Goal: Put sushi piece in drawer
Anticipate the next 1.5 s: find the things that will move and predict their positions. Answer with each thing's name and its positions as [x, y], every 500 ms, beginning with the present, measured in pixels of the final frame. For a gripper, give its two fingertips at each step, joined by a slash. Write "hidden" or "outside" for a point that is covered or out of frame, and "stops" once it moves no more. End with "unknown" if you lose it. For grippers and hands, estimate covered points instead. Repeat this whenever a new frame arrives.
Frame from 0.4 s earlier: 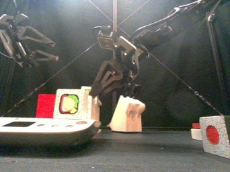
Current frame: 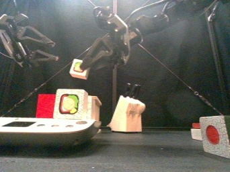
white sushi piece with green and yellow center: [80, 69] [65, 84] [64, 89] hidden
right gripper: [81, 68]/[86, 69] [66, 83]/[71, 84] [65, 88]/[69, 89] [63, 94]/[68, 95]

